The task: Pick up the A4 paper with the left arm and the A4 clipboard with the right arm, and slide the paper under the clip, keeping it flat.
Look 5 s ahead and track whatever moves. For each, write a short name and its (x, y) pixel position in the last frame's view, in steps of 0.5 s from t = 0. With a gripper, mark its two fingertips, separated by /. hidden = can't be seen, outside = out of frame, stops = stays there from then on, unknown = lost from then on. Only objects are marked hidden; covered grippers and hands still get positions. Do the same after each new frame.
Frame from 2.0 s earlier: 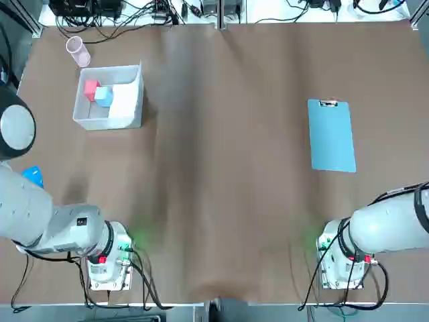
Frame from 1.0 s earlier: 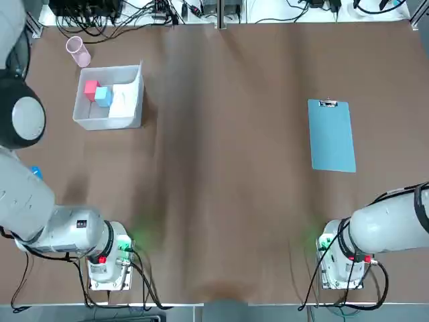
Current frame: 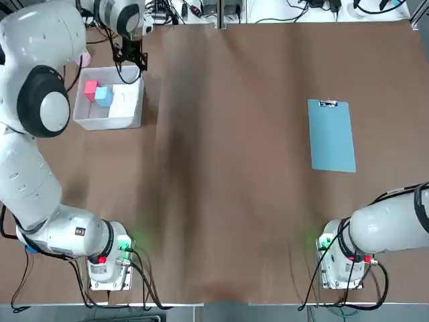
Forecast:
white A4 paper: (127, 99) (127, 99) (127, 99) (127, 99) (127, 99) (126, 93) (125, 80) (128, 73) (137, 64) (151, 45) (153, 32)
left gripper: (118, 65)/(144, 70) (121, 70)/(146, 74) (125, 75)/(149, 78) (127, 78)/(149, 82) (132, 82)/(145, 84) (132, 74)/(136, 74) (124, 54)/(127, 54) (121, 37)/(125, 37) (125, 34)/(128, 34) (138, 21)/(142, 20) (142, 13)/(145, 12)
right gripper: outside outside (349, 58)/(365, 74) (343, 69)/(355, 86) (334, 80)/(342, 98) (326, 90)/(332, 107) (325, 97)/(330, 110) (326, 101)/(329, 108) (326, 102)/(329, 107) (326, 102)/(329, 107) (324, 100)/(327, 104)

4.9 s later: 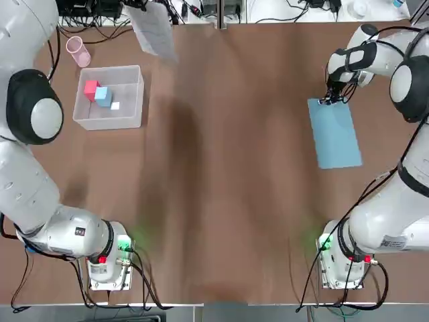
white A4 paper: (153, 30) (151, 42) (151, 41) (151, 40) (151, 40) (150, 39) (150, 39) (149, 38) (149, 38) (151, 40) (165, 38)
blue clipboard: (334, 133) (334, 134) (334, 132) (328, 127) (320, 119) (312, 112) (286, 111) (249, 113) (232, 114) stops
left gripper: (142, 11)/(145, 10) (141, 20)/(145, 19) (142, 20)/(145, 19) (142, 20)/(145, 19) (141, 19)/(144, 18) (140, 18)/(144, 18) (140, 18)/(143, 17) (139, 18)/(143, 17) (139, 18)/(143, 17) (141, 19)/(144, 18) (156, 18)/(159, 17)
right gripper: (324, 100)/(327, 104) (324, 100)/(327, 104) (324, 99)/(327, 103) (320, 93)/(322, 97) (313, 85)/(315, 89) (306, 76)/(308, 80) (282, 75)/(284, 79) (246, 77)/(248, 81) (226, 81)/(228, 85) (227, 75)/(231, 83) (246, 49)/(253, 62)

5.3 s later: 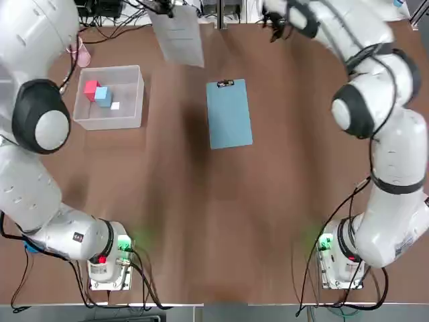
white A4 paper: (179, 36) (208, 56) (219, 78) (220, 69) (219, 53) (227, 60) (230, 79) (231, 94) (232, 106) (231, 105) (229, 105)
left gripper: (170, 17)/(173, 17) (200, 43)/(204, 43) (213, 68)/(217, 68) (214, 63)/(218, 63) (213, 51)/(217, 50) (223, 63)/(227, 62) (229, 88)/(232, 87) (234, 106)/(237, 105) (237, 121)/(241, 120) (234, 120)/(237, 119) (231, 118)/(234, 117)
right gripper: (263, 27)/(271, 42) (309, 15)/(326, 27) outside outside outside outside outside outside outside outside outside

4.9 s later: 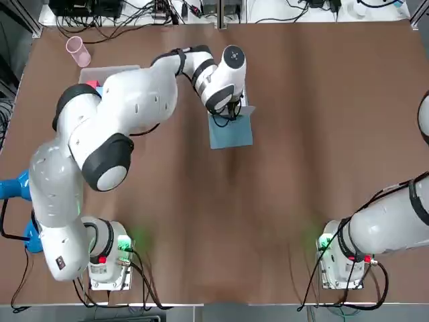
white A4 paper: (229, 105) (229, 105) (229, 105) (229, 105) (229, 105) (229, 119) stops
left gripper: (231, 119)/(235, 118) (231, 116)/(234, 115) (230, 113)/(233, 113) (230, 114)/(233, 113) (231, 115)/(233, 114) (229, 108)/(231, 103) (206, 79)/(208, 74) (171, 56)/(171, 50) (120, 36)/(120, 30) outside outside

